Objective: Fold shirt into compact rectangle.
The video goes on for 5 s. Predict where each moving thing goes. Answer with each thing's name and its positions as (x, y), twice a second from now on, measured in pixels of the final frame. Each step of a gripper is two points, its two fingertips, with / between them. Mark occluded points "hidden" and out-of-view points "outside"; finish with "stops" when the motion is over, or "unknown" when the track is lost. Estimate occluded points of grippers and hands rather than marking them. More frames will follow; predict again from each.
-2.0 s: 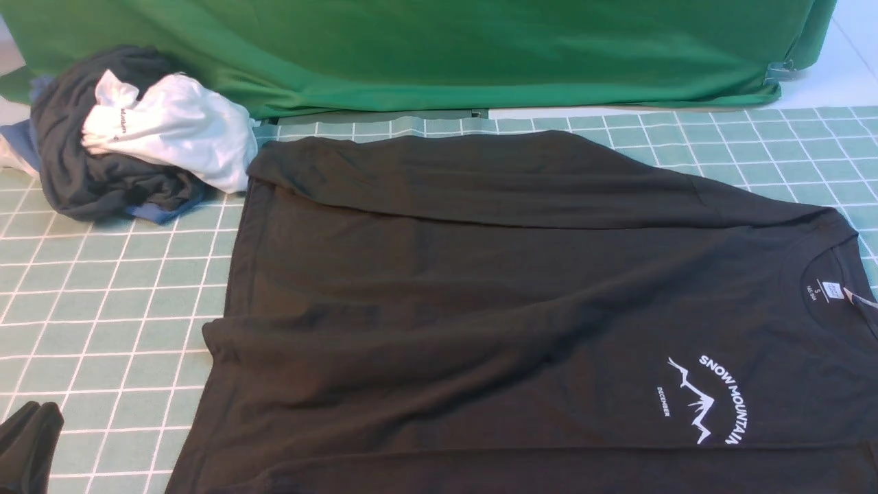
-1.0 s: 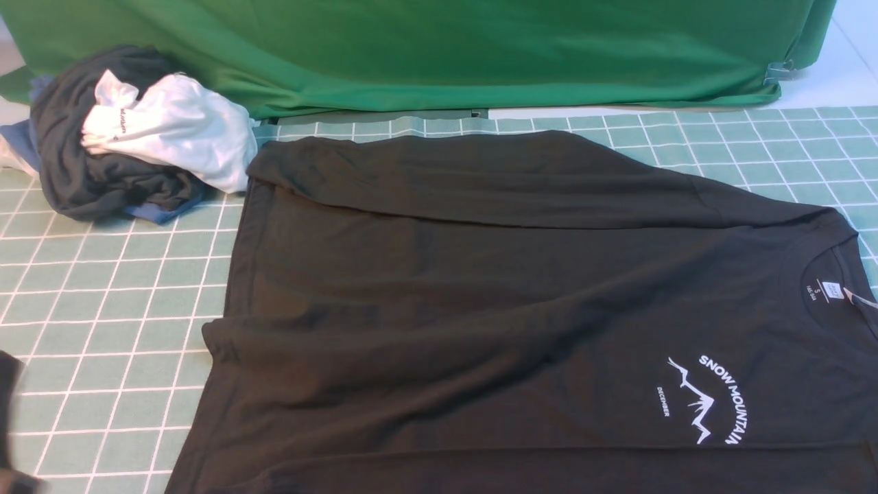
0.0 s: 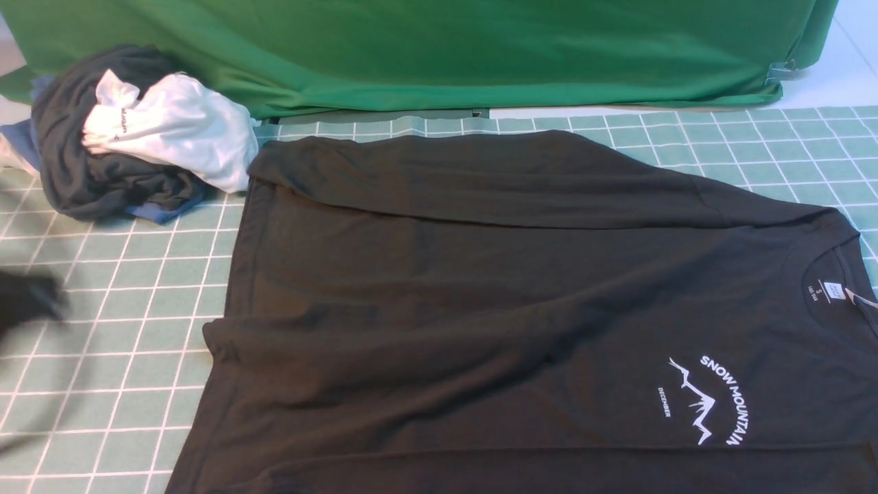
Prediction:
black long-sleeve shirt: (521, 336) (521, 336) (521, 336) (521, 336) (519, 338) (516, 339) (512, 342) (512, 342) (512, 342) (509, 340) (496, 331)
robot's left gripper: (34, 286)/(40, 285) outside outside (228, 475)/outside outside outside outside outside outside (200, 468)/(201, 470) (208, 252)/(210, 252)

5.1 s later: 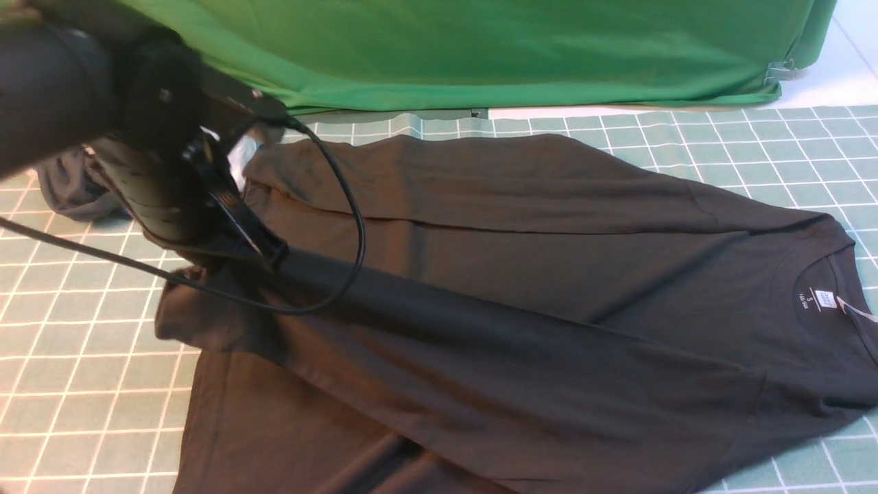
robot's left gripper: (215, 255)/(217, 256) (214, 217)/(241, 239) (249, 173)/(254, 174) (268, 186)/(292, 179) (283, 188)/(312, 174) (293, 187)/(295, 186) (258, 163)/(260, 163) (235, 323)/(237, 323) (225, 389)/(254, 384) outside outside
robot's right gripper: outside outside outside outside outside outside outside outside outside (864, 309)/(873, 306) (813, 327)/(822, 323)

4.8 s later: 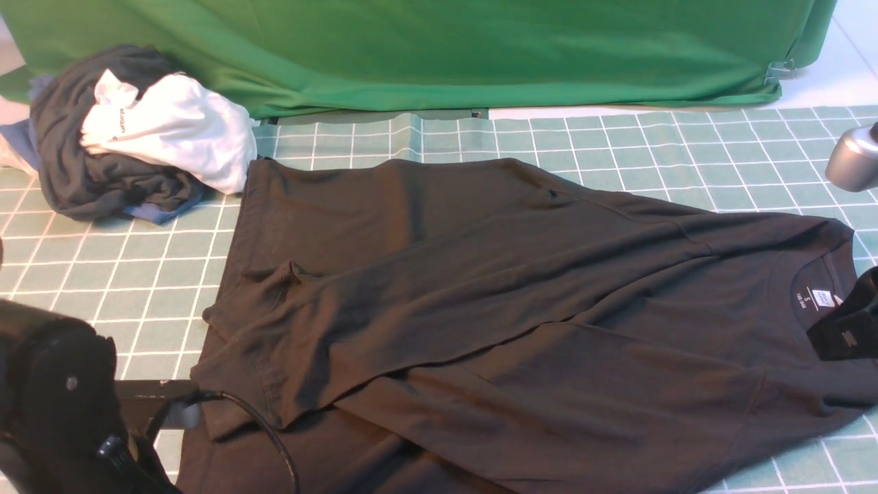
black long-sleeve shirt: (497, 339) (497, 339) (497, 339) (494, 343) (492, 347) (491, 349) (492, 349) (493, 350) (494, 351) (491, 323) (482, 287)
robot's left gripper: outside outside outside outside outside outside outside outside (154, 386)/(156, 386) (197, 246)/(199, 246) (214, 174)/(215, 174)
robot's right gripper: (818, 333)/(827, 330) (812, 325)/(822, 321) (808, 391)/(816, 382) outside outside/(601, 492) outside outside outside (672, 490)/(672, 482) (661, 285)/(664, 279) (608, 202)/(610, 197)

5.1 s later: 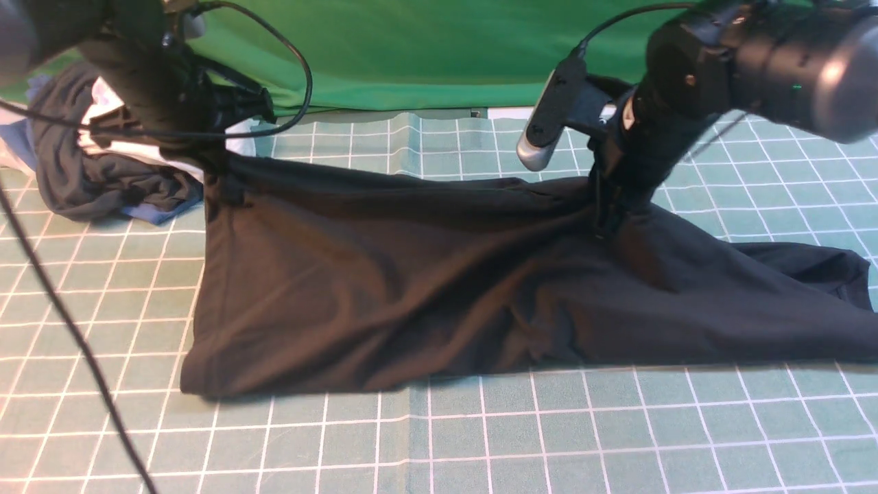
black long-sleeve shirt: (480, 280) (483, 278) (485, 276) (486, 276) (486, 276) (490, 275) (495, 272) (503, 275) (507, 278) (510, 278) (516, 275)
robot's left gripper: (219, 166)/(220, 166) (232, 154)/(235, 154) (187, 128)/(224, 125) (280, 166)/(281, 167) (296, 326)/(297, 326) (275, 344)/(276, 344) (277, 342)/(278, 343) (279, 342)/(280, 342) (279, 284)/(280, 284) stops
robot's right gripper: (601, 195)/(603, 189) (566, 196)/(570, 189) (571, 158)/(595, 129) (777, 102)/(777, 102) outside (831, 304)/(877, 312) outside outside outside (814, 264)/(861, 259) (833, 267)/(835, 267)

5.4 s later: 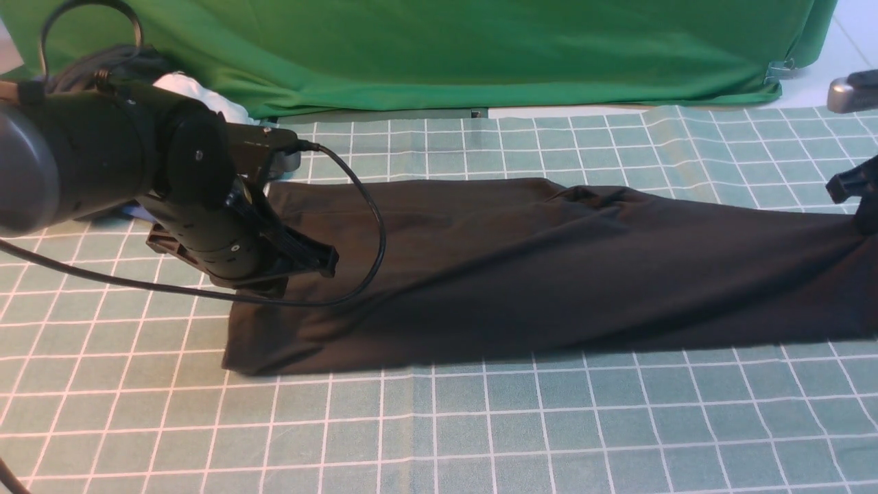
black long-sleeve shirt: (521, 273) (522, 274) (523, 274) (524, 274) (524, 274) (517, 267) (509, 259) (501, 254) (494, 248) (497, 252) (501, 255)
robot's left gripper: (276, 287)/(277, 287) (274, 285)/(275, 285) (241, 162)/(243, 162) (269, 202)/(306, 204) (293, 213)/(308, 214) (272, 133)/(274, 133) (271, 155)/(272, 156) (215, 120)/(251, 127) (205, 103)/(237, 110) (234, 157)/(272, 155) (240, 155)/(242, 155)
robot's right gripper: (864, 223)/(866, 222) (860, 219)/outside (817, 119)/(822, 118) (786, 121)/(789, 120) (785, 120)/(790, 119) (783, 114)/(790, 112) (779, 115)/(787, 112) (657, 131)/(685, 118) (567, 153)/(595, 138) (563, 160)/(592, 145) (538, 153)/(562, 130)

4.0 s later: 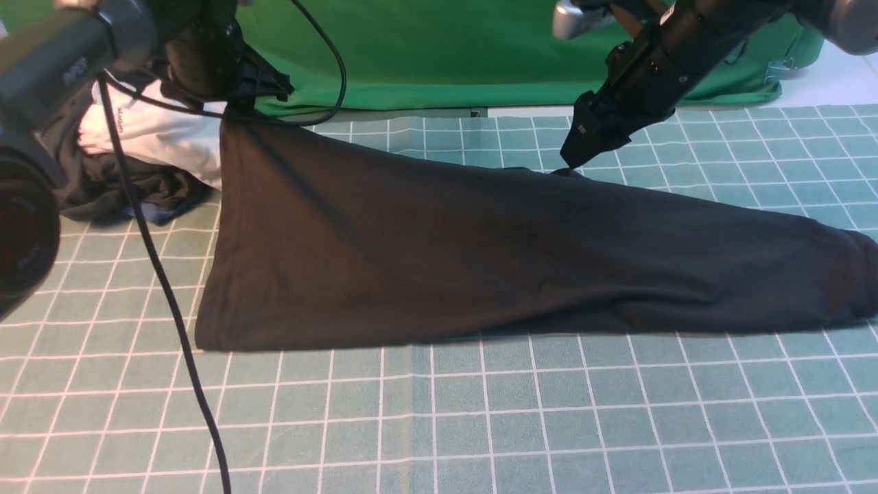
black long-sleeve shirt: (494, 248) (497, 252) (501, 255) (502, 257) (509, 248) (515, 246) stops
robot's left gripper: (205, 103)/(237, 110) (234, 157)/(272, 155) (240, 155)/(242, 155) (308, 269)/(309, 269) (321, 263)/(322, 263) (315, 242)/(316, 242) (229, 238)/(230, 238) (231, 298)/(246, 299) (218, 307)/(288, 310) (261, 316)/(268, 317) (258, 317)/(263, 318)
robot's right gripper: (567, 153)/(595, 138) (563, 160)/(592, 145) (538, 153)/(562, 130) (523, 195)/(536, 177) (531, 143)/(532, 142) (531, 153)/(555, 124) (695, 41)/(697, 39) outside outside (868, 247)/outside (820, 299)/(870, 299)

